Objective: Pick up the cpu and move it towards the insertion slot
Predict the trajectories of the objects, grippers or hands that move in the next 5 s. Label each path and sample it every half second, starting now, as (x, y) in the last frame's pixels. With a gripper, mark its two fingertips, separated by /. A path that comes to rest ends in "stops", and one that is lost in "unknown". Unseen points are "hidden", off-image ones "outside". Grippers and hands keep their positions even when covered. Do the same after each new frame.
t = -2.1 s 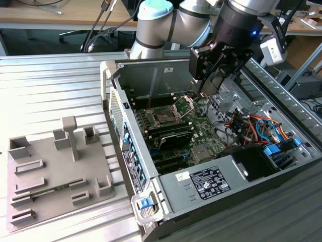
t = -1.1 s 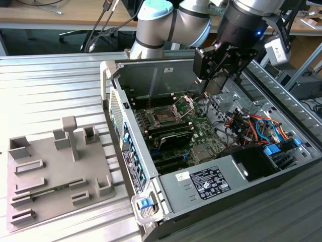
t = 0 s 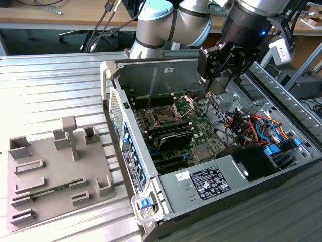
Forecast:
cpu chip: (213, 92) (213, 92) (213, 92) (213, 91) (212, 89) (211, 88) (210, 87) (209, 85) (208, 84) (208, 83) (207, 82)
gripper: (221, 87)/(205, 90) (221, 87)/(206, 90) (221, 87)/(206, 90) (221, 86)/(205, 89) (219, 84)/(204, 87) (219, 83)/(203, 86) (217, 82)/(202, 84) (217, 80)/(201, 83) (216, 80)/(201, 82) (215, 78)/(200, 81) (214, 77)/(199, 80)

